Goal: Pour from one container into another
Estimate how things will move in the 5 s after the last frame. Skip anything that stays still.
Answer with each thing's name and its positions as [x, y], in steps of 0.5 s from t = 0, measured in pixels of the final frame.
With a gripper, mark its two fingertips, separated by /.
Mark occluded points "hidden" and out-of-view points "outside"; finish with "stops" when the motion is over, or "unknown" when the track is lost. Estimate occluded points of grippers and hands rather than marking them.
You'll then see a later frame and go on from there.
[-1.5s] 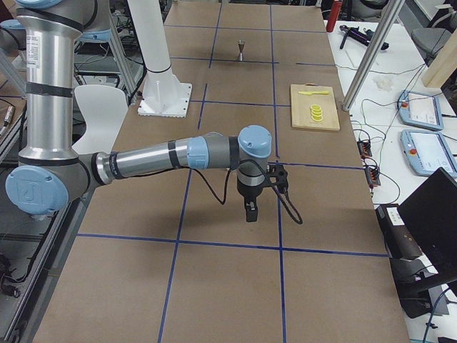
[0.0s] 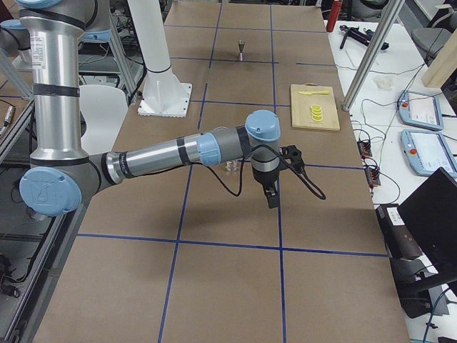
robot's left gripper: [267, 3]/[259, 8] [264, 19]/[258, 22] [258, 23]/[252, 26] [254, 32]/[249, 36] [249, 36]/[245, 41] [245, 41]/[241, 47] [242, 47]/[238, 53] [241, 52]/[237, 58] [241, 55]/[238, 59] stops

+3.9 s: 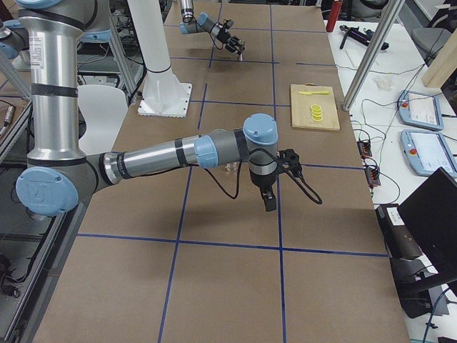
steel jigger: [241, 51] [241, 51] [241, 51] [241, 51] [241, 51] [241, 50] [240, 49] [240, 48] [239, 47] [243, 53] [246, 62]
robot's left gripper: [241, 54]/[237, 59] [241, 55]/[238, 59] [241, 56]/[238, 59] [241, 56]/[238, 60] [240, 57]/[239, 59] [240, 57]/[239, 58] [240, 54]/[239, 56] [237, 55]/[235, 56] [238, 54]/[235, 55] [241, 60]/[237, 61] [248, 75]/[245, 76]

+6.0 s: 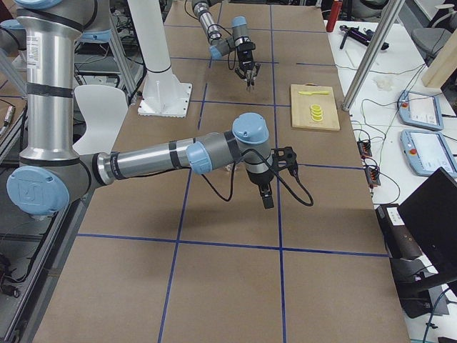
robot's right gripper: [264, 183]/[269, 205] [263, 171]/[265, 193] [257, 147]/[255, 167] [255, 144]/[252, 162] [250, 140]/[246, 156] [245, 144]/[242, 159] [241, 148]/[238, 163] [238, 153]/[236, 167] [238, 157]/[235, 171] stops

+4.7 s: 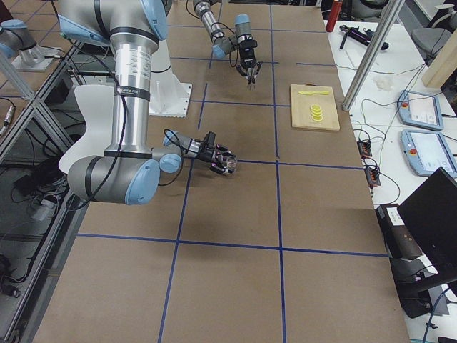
small clear glass cup: [231, 165] [231, 165] [231, 165] [232, 164] [233, 162] [237, 153] [245, 140] [251, 123] [255, 104] [256, 93] [257, 81]
robot's right gripper: [235, 158]/[233, 172] [234, 159]/[232, 171] [235, 161]/[233, 171] [235, 162]/[234, 171] [236, 161]/[235, 169] [240, 153]/[239, 161] [248, 139]/[248, 147] [254, 128]/[255, 134] [257, 105]/[259, 110] [258, 89]/[260, 94] [259, 80]/[261, 83]

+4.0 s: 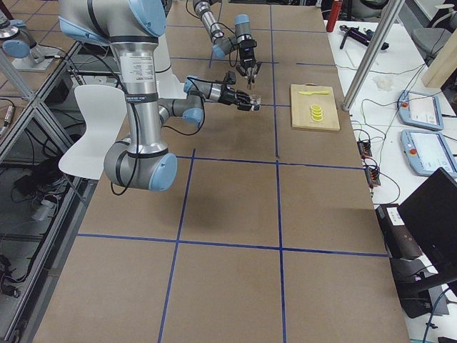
small clear glass cup: [255, 103] [256, 92] [257, 80] [258, 72] [258, 72] [257, 72] [257, 71] [256, 70] stops
robot's right gripper: [257, 104]/[259, 109] [258, 88]/[260, 93] [259, 79]/[262, 82] [260, 75]/[262, 77] [260, 76]/[262, 76] [259, 78]/[262, 77] [259, 75]/[261, 73] [257, 73]/[260, 71] stops

